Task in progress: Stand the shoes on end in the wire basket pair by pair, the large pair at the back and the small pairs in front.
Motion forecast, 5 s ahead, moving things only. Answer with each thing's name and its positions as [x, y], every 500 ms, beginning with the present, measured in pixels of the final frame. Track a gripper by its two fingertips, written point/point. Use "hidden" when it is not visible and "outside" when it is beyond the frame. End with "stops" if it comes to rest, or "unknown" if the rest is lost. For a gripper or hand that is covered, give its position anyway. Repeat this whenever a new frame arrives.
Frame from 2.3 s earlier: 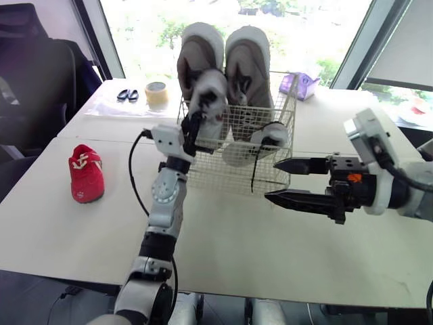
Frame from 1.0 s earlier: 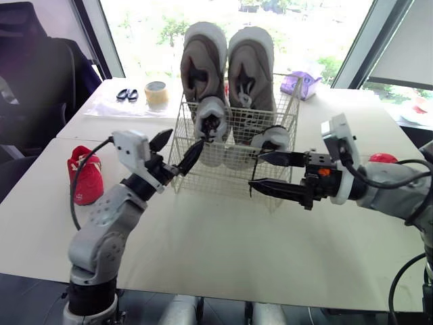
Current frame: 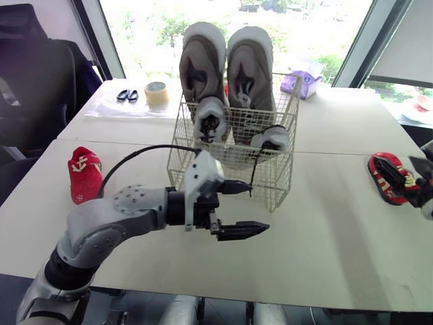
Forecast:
small red shoe with cream laces: [392, 178] [391, 177] [390, 175] [395, 163] [411, 97] [376, 6] [280, 17] [261, 28] [240, 26] [219, 3] [227, 11]
left gripper: [252, 188]/[270, 226] [268, 198]/[283, 240] [265, 202]/[281, 242] [260, 188]/[278, 225] [251, 114]/[269, 136] [210, 16]/[219, 20] [190, 2]/[195, 7] [198, 14]/[205, 19] [201, 15]/[209, 19] [195, 1]/[205, 1] [203, 4]/[212, 5]
right gripper: [409, 156]/[373, 157] [426, 190]/[390, 190] [408, 173]/[374, 183] [396, 163]/[381, 169] [403, 104]/[392, 111] [350, 5]/[341, 15] [287, 22]/[273, 51] [285, 12]/[260, 76] [289, 5]/[263, 66] [302, 0]/[288, 4] [292, 0]/[280, 0]

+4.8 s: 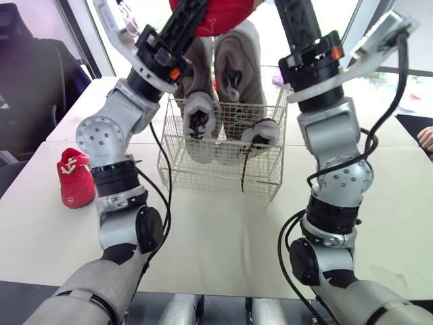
small red shoe with cream laces: [222, 5] [233, 19] [245, 15] [288, 112] [267, 146] [259, 159] [262, 160] stops
small red shoe with cream laces: [79, 176] [79, 176] hidden [79, 176] [79, 176] [79, 176] [79, 176] [79, 176] [79, 176] [75, 178] [76, 108]
left gripper: [199, 0]/[208, 0] [208, 10]/[217, 12] [215, 77]/[225, 83] [187, 148]/[194, 162] [192, 143]/[200, 158] [198, 139]/[204, 155] [185, 141]/[194, 158] [103, 147]/[108, 156] [65, 157]/[68, 162] [73, 167]/[76, 171] [69, 101]/[73, 108]
right gripper: [292, 0]/[279, 0] [291, 0]/[281, 0] [302, 0]/[294, 0] [299, 92]/[296, 103] [276, 129]/[273, 141] [260, 138]/[260, 170] [280, 129]/[274, 161] [269, 135]/[278, 179] [262, 144]/[279, 194] [264, 149]/[275, 195] [272, 116]/[279, 160]

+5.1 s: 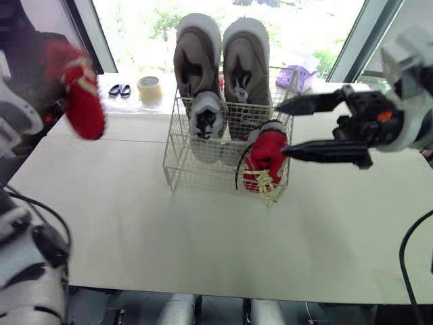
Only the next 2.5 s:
small red shoe with cream laces: [76, 90] [168, 103] [182, 120] [196, 136] [202, 148] [196, 152]
left gripper: [68, 85]/[72, 91] [153, 94]/[159, 100] [168, 111]/[174, 116] [183, 128]/[190, 132] [182, 146]/[196, 152] [164, 160]/[189, 171]
right gripper: [274, 108]/[281, 151] [261, 106]/[268, 137] [271, 113]/[275, 142] [280, 120]/[283, 146] [286, 126]/[288, 151] [287, 129]/[288, 154]

